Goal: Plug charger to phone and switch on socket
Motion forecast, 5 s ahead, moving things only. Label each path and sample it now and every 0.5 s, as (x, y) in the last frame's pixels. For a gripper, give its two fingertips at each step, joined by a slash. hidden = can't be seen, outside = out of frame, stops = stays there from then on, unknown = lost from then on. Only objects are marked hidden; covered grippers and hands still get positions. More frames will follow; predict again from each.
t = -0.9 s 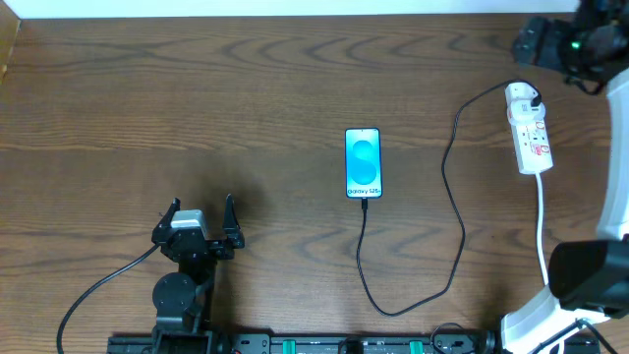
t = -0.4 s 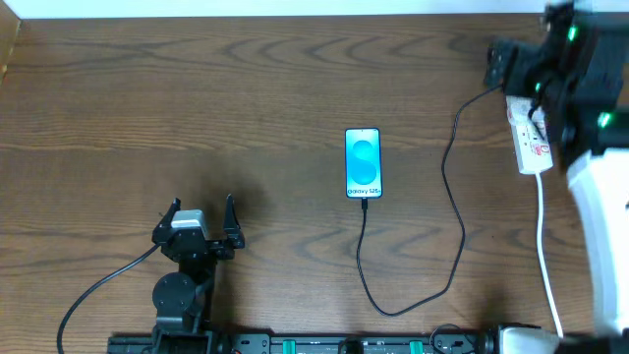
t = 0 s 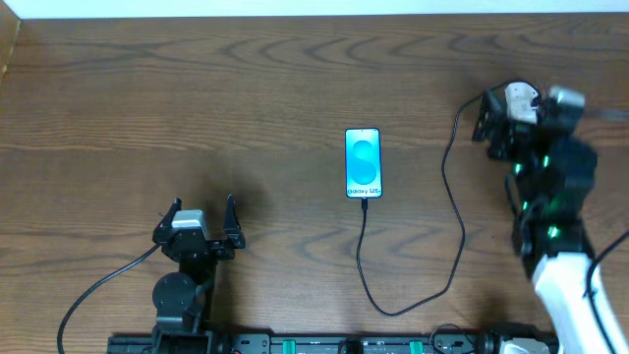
robot's right gripper: (486, 100)/(536, 109) (492, 154)/(541, 164) (495, 169)/(545, 179) (490, 188)/(541, 198) (478, 194)/(533, 198) (476, 191)/(531, 192) (473, 195)/(524, 198) stops

